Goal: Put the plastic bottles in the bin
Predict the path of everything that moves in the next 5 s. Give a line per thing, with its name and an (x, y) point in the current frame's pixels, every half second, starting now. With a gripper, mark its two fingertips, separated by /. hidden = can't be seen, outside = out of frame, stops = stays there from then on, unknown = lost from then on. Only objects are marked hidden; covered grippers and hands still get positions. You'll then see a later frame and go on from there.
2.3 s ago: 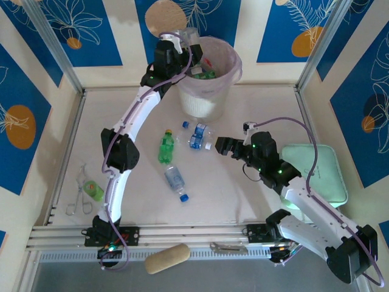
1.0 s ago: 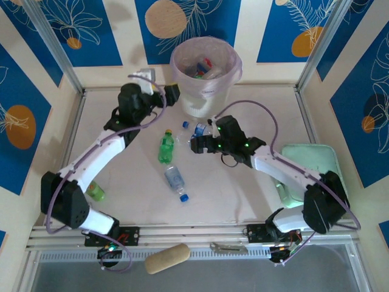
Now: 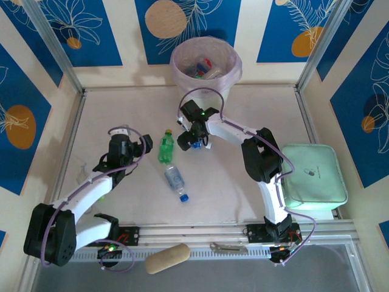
blue-labelled bottle with white cap: (193, 142) (193, 141) (192, 139) (191, 138) (194, 98) (204, 54) (200, 45) (193, 55) (187, 68) stops
robot's left gripper: (127, 144)/(146, 138) (129, 144)/(147, 137) (129, 144)/(147, 137) (129, 144)/(147, 137) (138, 149)/(155, 142) (144, 151)/(160, 145) (144, 151)/(160, 146) (144, 152)/(160, 147) (144, 152)/(160, 147) (145, 148)/(161, 143) (157, 145)/(175, 143)
robot's right gripper: (186, 145)/(200, 134) (185, 151)/(197, 138) (187, 149)/(194, 140) (185, 141)/(192, 133) (186, 102)/(195, 96) (201, 49)/(211, 47) (193, 41)/(203, 41) (188, 45)/(204, 44) (188, 46)/(206, 45) (190, 81)/(210, 75) (209, 123)/(229, 122)

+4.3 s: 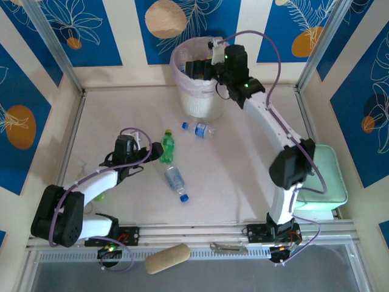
blue-labelled bottle with white cap: (187, 68) (187, 68) (187, 68) (187, 68) (187, 68) (187, 68) (187, 68) hidden hidden (179, 75) (178, 75)
green bottle with yellow cap: (167, 147) (167, 147) (167, 147) (168, 147) (168, 135) (174, 94) (193, 52) (207, 50) (205, 63) (199, 70) (206, 72)
white bin with purple liner: (205, 78) (205, 78) (205, 78) (205, 78) (205, 78) (205, 78) (205, 78) (205, 78) (203, 80) (198, 85) (198, 85)
robot's left gripper: (144, 153)/(160, 147) (152, 145)/(169, 141) (159, 148)/(178, 148) (159, 152)/(173, 153) (161, 147)/(172, 148) (166, 105)/(177, 106) (189, 55)/(201, 55) (202, 59)/(212, 60) (196, 61)/(216, 63) (167, 71)/(189, 74) (139, 104)/(160, 102)
robot's right gripper: (188, 63)/(208, 59) (202, 109)/(221, 106) (212, 136)/(231, 139) (211, 134)/(229, 138) (211, 134)/(229, 138) (212, 135)/(230, 140) (218, 137)/(235, 142) (225, 140)/(242, 145) (224, 141)/(242, 147) (210, 134)/(229, 136) (183, 137)/(200, 128)

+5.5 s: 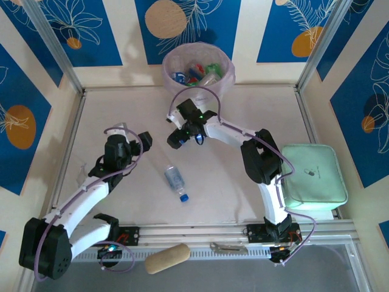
small blue-labelled bottle with blue cap: (196, 136) (195, 138) (199, 138) (200, 138) (201, 138) (207, 134) (218, 124) (230, 113) (220, 68) (201, 49) (198, 59)
robot's left gripper: (127, 141)/(145, 134) (128, 144)/(146, 136) (131, 144)/(148, 135) (132, 143)/(149, 135) (132, 142)/(148, 134) (132, 142)/(148, 134) (131, 142)/(148, 134) (130, 147)/(146, 138) (135, 150)/(151, 142) (129, 153)/(147, 148) (127, 155)/(145, 150)
robot's right gripper: (173, 142)/(186, 128) (176, 144)/(187, 129) (185, 151)/(198, 137) (193, 143)/(214, 139) (196, 136)/(216, 139) (200, 136)/(214, 140) (209, 138)/(219, 141) (225, 115)/(236, 117) (213, 59)/(224, 60) (194, 45)/(204, 46) (189, 54)/(205, 56)

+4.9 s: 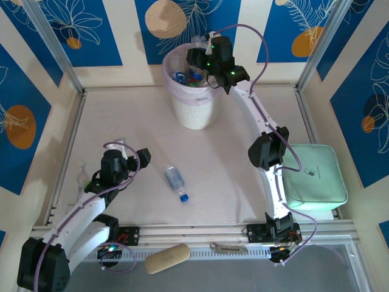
small blue-labelled bottle with blue cap: (198, 57) (196, 68) (194, 75) stops
pale-labelled bottle with blue cap: (176, 182) (176, 182) (176, 182) (176, 182) (176, 181) (176, 176) (175, 171) (179, 143) (188, 85) (193, 46) (194, 58)
robot's left gripper: (127, 155)/(145, 150) (126, 158)/(145, 153) (138, 166)/(158, 162) (153, 176)/(175, 175) (164, 175)/(186, 174) (168, 177)/(188, 176) (173, 174)/(184, 173) (174, 134)/(185, 135) (183, 77)/(193, 78) (188, 39)/(198, 40) (189, 51)/(203, 51)
robot's right gripper: (191, 54)/(204, 56) (187, 54)/(208, 55) (201, 94)/(222, 92) (223, 132)/(242, 135) (233, 132)/(252, 137) (236, 131)/(255, 137) (237, 131)/(256, 137) (235, 130)/(252, 137) (231, 133)/(248, 141) (233, 133)/(249, 140) (234, 134)/(251, 142)

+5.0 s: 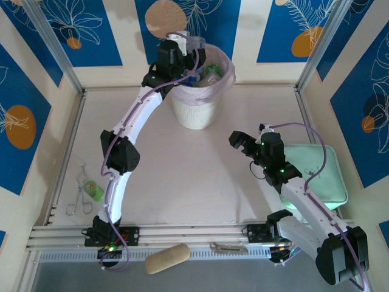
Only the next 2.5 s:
pale-labelled bottle with blue cap: (194, 58) (203, 69) stops
robot's left gripper: (189, 51)/(202, 51) (181, 56)/(201, 57) (133, 89)/(158, 90) (106, 138)/(130, 135) (111, 137)/(133, 137) (112, 139)/(134, 139)
robot's right gripper: (234, 134)/(251, 142) (239, 134)/(256, 142) (245, 132)/(266, 136) (244, 133)/(265, 133) (248, 133)/(268, 133) (248, 136)/(268, 136)

